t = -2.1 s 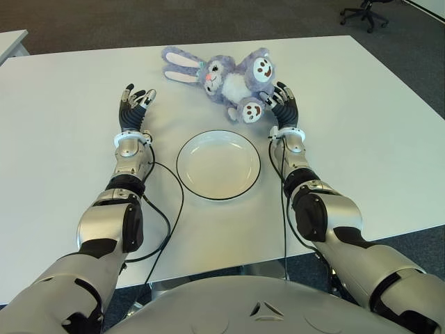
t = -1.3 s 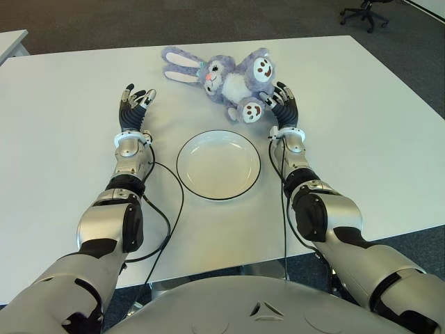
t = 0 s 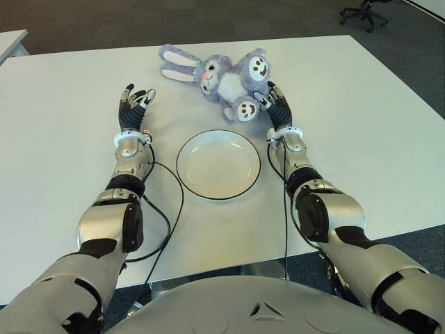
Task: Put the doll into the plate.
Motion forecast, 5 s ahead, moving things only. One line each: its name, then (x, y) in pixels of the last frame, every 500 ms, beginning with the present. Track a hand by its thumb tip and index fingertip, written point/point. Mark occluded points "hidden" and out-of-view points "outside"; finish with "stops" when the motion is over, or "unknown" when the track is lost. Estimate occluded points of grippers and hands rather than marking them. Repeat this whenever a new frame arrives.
purple plush rabbit doll: (224, 79) (219, 79) (216, 79) stops
right robot hand: (256, 94)/(270, 83) (254, 93)/(265, 83) (253, 92)/(262, 83) (252, 93)/(260, 84) (252, 91)/(259, 84) (251, 90)/(258, 85) (249, 92)/(257, 85) (246, 94)/(257, 85) (246, 93)/(259, 84) (247, 92)/(261, 82) (248, 92)/(262, 81)

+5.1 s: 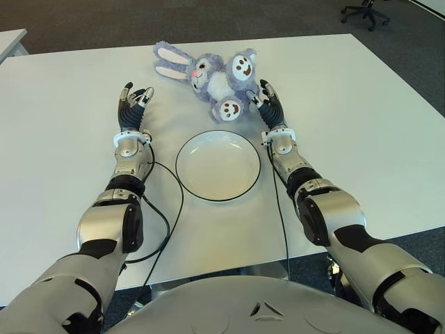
right robot hand: (248, 92)/(262, 81) (249, 91)/(263, 81) (249, 91)/(263, 80) (249, 90)/(265, 76) (249, 87)/(267, 68) (250, 85)/(269, 61) (249, 82)/(269, 57) (249, 80)/(270, 53) (250, 79)/(271, 47) (250, 77)/(272, 42) (247, 79)/(271, 38)

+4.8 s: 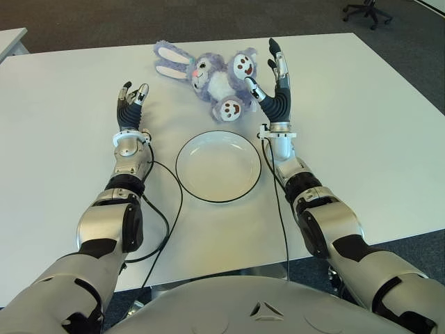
right robot hand: (247, 79)/(271, 40) (247, 79)/(270, 35) (242, 88)/(261, 38) (242, 85)/(259, 33) (242, 73)/(260, 17) (241, 69)/(262, 11) (240, 67)/(261, 9) (236, 70)/(256, 10) (229, 76)/(249, 13) (226, 78)/(244, 15) (223, 78)/(242, 17)

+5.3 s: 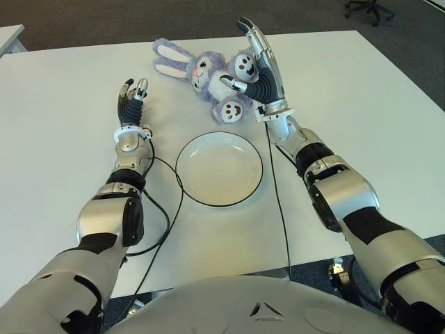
right robot hand: (222, 79)/(241, 18) (219, 80)/(236, 27) (219, 79)/(236, 31) (220, 77)/(235, 34) (220, 77)/(235, 38) (220, 78)/(235, 41) (220, 80)/(235, 45) (221, 82)/(235, 50) (222, 84)/(235, 56) (227, 81)/(235, 62) (230, 81)/(237, 64)

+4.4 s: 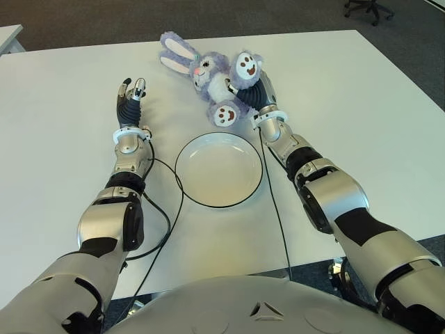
purple plush rabbit doll: (217, 79) (220, 80) (222, 82) (225, 83) (227, 82) (230, 82) (233, 82) (237, 81) (241, 79) (243, 76) (244, 74)
right robot hand: (227, 81)/(235, 62) (230, 81)/(237, 64) (233, 81)/(239, 65) (236, 81)/(241, 67) (238, 80)/(244, 66) (241, 80)/(246, 66) (245, 78)/(250, 65) (250, 76)/(255, 63) (253, 72)/(258, 59) (255, 68)/(260, 54) (257, 65)/(262, 51)

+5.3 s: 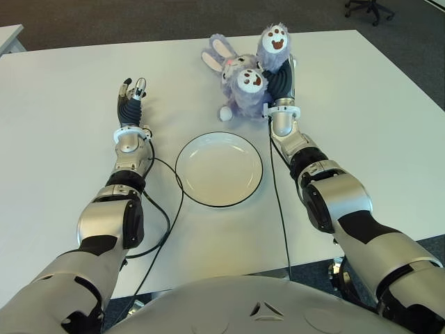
purple plush rabbit doll: (245, 73) (248, 67) (248, 63) (248, 61) (243, 61) (239, 60) (234, 62) (227, 69) (221, 75) (215, 82) (211, 85)
right robot hand: (259, 63)/(263, 49) (261, 56)/(264, 41) (261, 52)/(265, 37) (261, 49)/(264, 33) (258, 52)/(259, 34) (255, 55)/(254, 35) (250, 60)/(249, 40) (244, 68)/(242, 47) (238, 75)/(235, 55) (233, 82)/(230, 62) (230, 85)/(227, 66)

